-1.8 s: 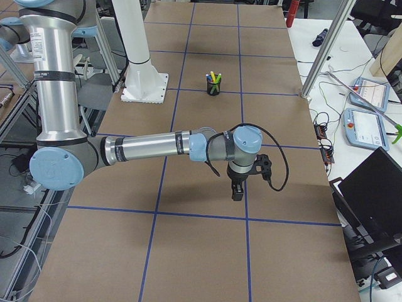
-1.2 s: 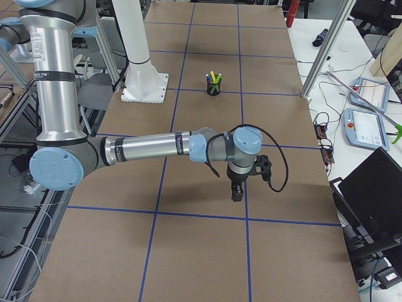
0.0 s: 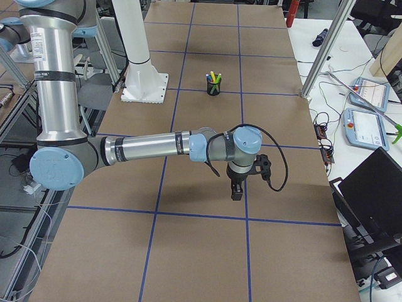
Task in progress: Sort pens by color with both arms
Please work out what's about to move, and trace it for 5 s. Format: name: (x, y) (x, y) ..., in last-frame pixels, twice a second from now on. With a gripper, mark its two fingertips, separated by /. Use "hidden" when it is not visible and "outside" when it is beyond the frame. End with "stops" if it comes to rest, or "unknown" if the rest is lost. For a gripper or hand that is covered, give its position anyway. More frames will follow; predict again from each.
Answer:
robot's right gripper: (231, 176)/(233, 197) (232, 175)/(234, 196) (232, 174)/(235, 195) (231, 175)/(234, 195) (231, 168)/(235, 188) (229, 147)/(233, 166) (227, 105)/(230, 121) (220, 76)/(221, 89) (209, 66)/(211, 77) (204, 68)/(206, 77) (204, 67)/(208, 74)

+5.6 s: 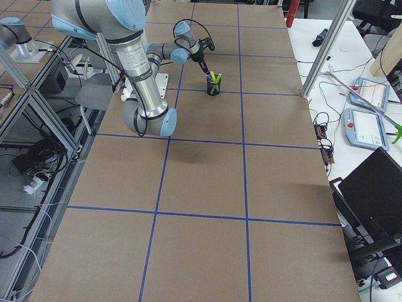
blue pen: (212, 83) (212, 83) (212, 83) (212, 83) (212, 80) (212, 73) (221, 71) (232, 70) (255, 84) (269, 96) (271, 102)
robot's right gripper: (207, 70)/(209, 74) (208, 71)/(210, 76) (209, 74)/(210, 78) (209, 75)/(210, 79) (210, 74)/(210, 76) (208, 66)/(209, 67) (208, 59)/(208, 61) (225, 61)/(226, 63) (253, 78)/(253, 80) (265, 91)/(265, 93) (266, 97)/(266, 99)

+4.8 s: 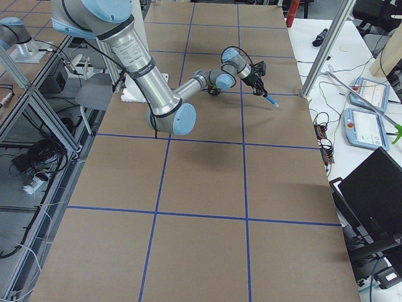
blue pen: (272, 101) (269, 103) (267, 105) (264, 107) (261, 105) stops
robot's left gripper: outside outside outside outside outside outside/(232, 1) (231, 16)/(233, 21) (220, 35)/(223, 42) (213, 48)/(217, 57) (217, 63)/(222, 74) (215, 71)/(220, 82)
robot's right gripper: (267, 95)/(266, 97) (265, 98)/(265, 100) (261, 100)/(261, 103) (258, 102)/(258, 104) (255, 96)/(256, 105) (250, 91)/(251, 103) (250, 101)/(251, 115) (254, 125)/(254, 141) (247, 134)/(247, 153) stops

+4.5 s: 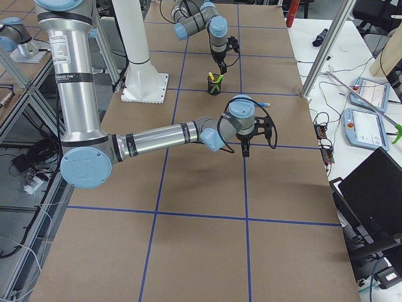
white marker with red cap: hidden hidden hidden hidden hidden hidden hidden (221, 67) (241, 74) (261, 81) (265, 86)
robot's left gripper: (217, 62)/(222, 74) (215, 71)/(220, 82) (214, 76)/(217, 85) (213, 79)/(216, 85) (214, 79)/(215, 84) (213, 77)/(214, 80) (209, 65)/(210, 67) (219, 56)/(220, 58) (240, 61)/(241, 62) (257, 75)/(258, 77) (262, 82)/(263, 83)

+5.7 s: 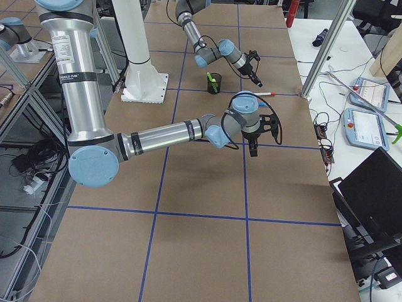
robot's left gripper: (261, 84)/(262, 86) (259, 79)/(261, 86) (258, 70)/(259, 77) (254, 50)/(253, 57) (250, 30)/(247, 37) (245, 16)/(243, 22) (243, 13)/(242, 19) stops
robot's right gripper: (254, 137)/(255, 154) (256, 134)/(257, 152) (260, 124)/(261, 142) (255, 98)/(253, 114) (240, 73)/(236, 86) (224, 66)/(220, 77) (220, 64)/(217, 73) (217, 68)/(214, 74) (213, 72)/(211, 76) (210, 73)/(209, 77) (209, 73)/(208, 77)

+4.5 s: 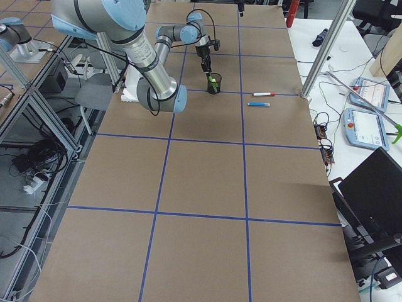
green highlighter: (212, 82) (212, 82) (212, 82) (212, 82) (212, 81) (213, 73) (214, 65) (225, 63) (248, 66) (259, 70) (263, 75)
robot's right gripper: (210, 73)/(209, 77) (209, 73)/(208, 77) (210, 74)/(209, 76) (210, 74)/(210, 76) (210, 75)/(210, 76) (208, 67)/(208, 68) (206, 59)/(206, 60) (220, 50)/(220, 52) (244, 57)/(244, 58) (257, 68)/(257, 70) (259, 75)/(259, 77)

